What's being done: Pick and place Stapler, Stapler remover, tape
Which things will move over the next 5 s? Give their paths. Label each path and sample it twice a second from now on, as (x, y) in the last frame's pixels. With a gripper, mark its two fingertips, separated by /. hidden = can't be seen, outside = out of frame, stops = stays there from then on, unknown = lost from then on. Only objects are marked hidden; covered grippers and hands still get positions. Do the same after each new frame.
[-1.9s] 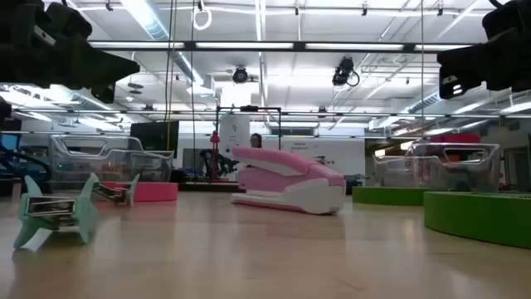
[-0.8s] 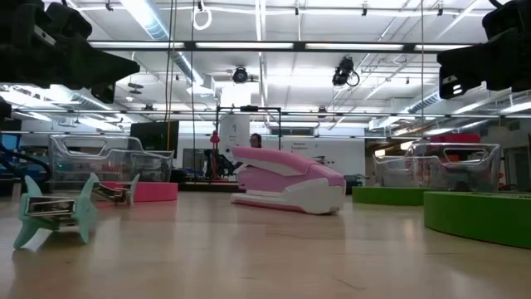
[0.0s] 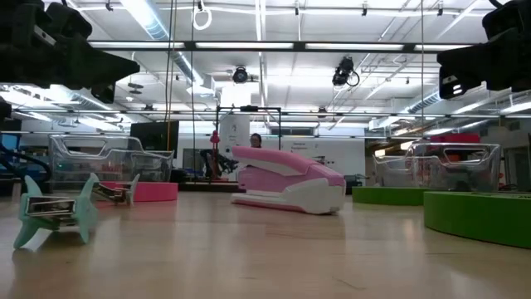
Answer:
robot's left gripper: (139, 70)/(138, 69) (139, 70)/(138, 69) (138, 70)/(138, 69) (139, 70)/(138, 69) (139, 70)/(138, 69) (139, 70)/(138, 69) (139, 70)/(138, 69) (138, 21)/(137, 19) outside outside outside

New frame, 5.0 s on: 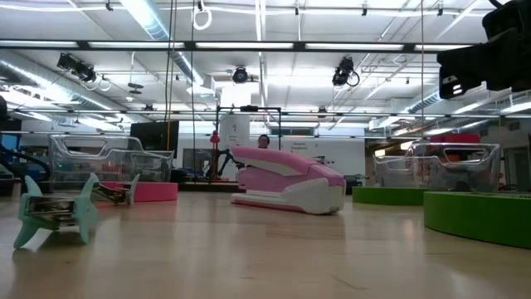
robot's left gripper: outside outside outside outside (195, 28)/(190, 17) (142, 87)/(127, 73) (125, 138)/(106, 129) (135, 151)/(119, 149) (141, 154)/(119, 151) (109, 182)/(75, 184) (127, 183)/(84, 186)

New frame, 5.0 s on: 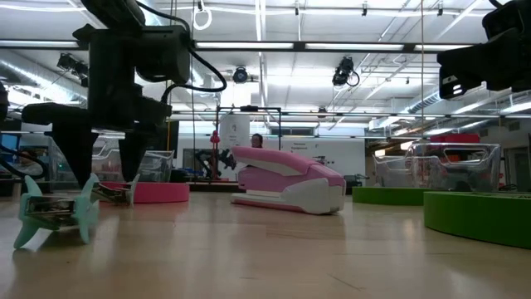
pink tape roll: (146, 192) (146, 192) (146, 192) (146, 192) (143, 192) (141, 188) (161, 158) (192, 125) (160, 120) (124, 112) (113, 114)
robot's left gripper: (127, 183)/(84, 186) (147, 175)/(103, 178) (130, 187)/(81, 189) (137, 188)/(92, 191) (117, 196)/(89, 197) (110, 196)/(96, 197) (142, 164)/(131, 164) (190, 130)/(187, 130) (166, 130)/(167, 132) (125, 121)/(126, 125) (118, 124)/(120, 128)

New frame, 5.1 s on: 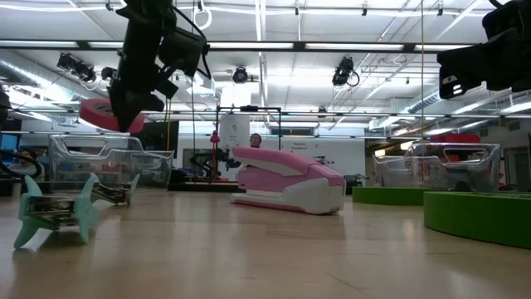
pink tape roll: (112, 115) (114, 120) (117, 151) (121, 182) stops
robot's left gripper: (118, 125)/(121, 129) (121, 129)/(125, 133) (120, 129)/(125, 134) (122, 128)/(132, 137) (165, 113)/(175, 115) (239, 86)/(251, 77) (242, 82)/(256, 58) (256, 70)/(269, 43) stops
robot's right gripper: (440, 58)/(437, 60) (440, 59)/(437, 60) (440, 59)/(437, 60) (440, 58)/(437, 60) (440, 58)/(437, 60) (440, 59)/(437, 60) (440, 58)/(437, 59) (446, 5)/(443, 7) outside outside (392, 16)/(391, 19)

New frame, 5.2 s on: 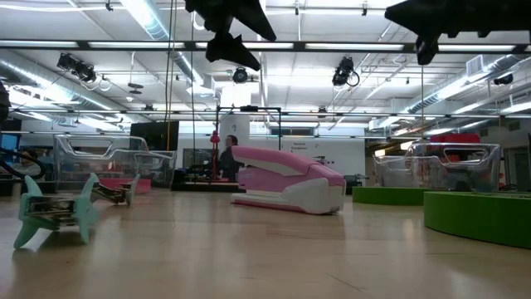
green tape roll: (393, 196) (393, 196) (393, 196) (393, 196) (393, 196) (387, 187) (378, 166) (356, 96) (338, 39) hidden hidden
robot's left gripper: (259, 68)/(273, 41) (268, 50)/(278, 23) (267, 50)/(278, 23) (268, 50)/(278, 23) (268, 50)/(278, 23) (268, 50)/(278, 23) (268, 50)/(278, 22) (266, 44)/(276, 15) (273, 9)/outside outside outside
robot's right gripper: (384, 13)/(383, 16) (379, 65)/(378, 66) (387, 132)/(384, 139) (388, 174)/(385, 178) (397, 205)/(393, 204) (396, 205)/(395, 204) (375, 177)/(374, 178) (351, 123)/(350, 126) outside outside outside

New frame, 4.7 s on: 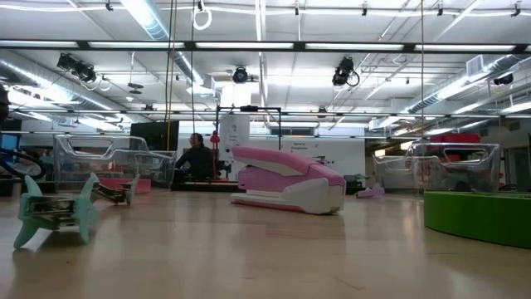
green tape roll: hidden hidden hidden hidden hidden (260, 1) (199, 48) (167, 76) (136, 104) (117, 123) (118, 133)
robot's left gripper: outside outside outside outside outside outside (192, 53)/(195, 54) (146, 68)/(149, 71) (124, 92)/(128, 97) (109, 107)/(113, 113) (113, 112)/(119, 121)

